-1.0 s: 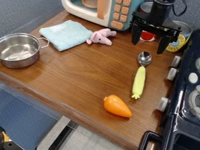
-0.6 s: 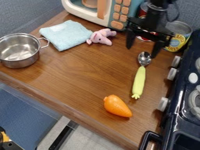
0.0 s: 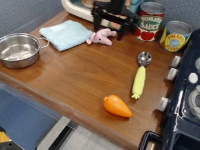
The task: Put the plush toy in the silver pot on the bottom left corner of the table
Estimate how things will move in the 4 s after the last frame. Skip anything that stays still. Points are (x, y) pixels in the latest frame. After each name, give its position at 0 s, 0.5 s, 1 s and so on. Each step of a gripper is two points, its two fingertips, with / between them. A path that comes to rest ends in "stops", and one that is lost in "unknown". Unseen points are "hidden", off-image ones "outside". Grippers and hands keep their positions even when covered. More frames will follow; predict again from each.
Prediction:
pink plush toy: (101, 37) (101, 37) (102, 37) (105, 40) (101, 34) (41, 29) (6, 29) (8, 37) (11, 44)
black robot gripper: (96, 32)/(119, 40) (93, 30)/(114, 38) (93, 37)/(112, 45) (99, 40)/(113, 48) (97, 31)/(111, 40) (36, 29)/(52, 33) (1, 31)/(18, 32) (2, 39)/(21, 39) (4, 46)/(24, 47)

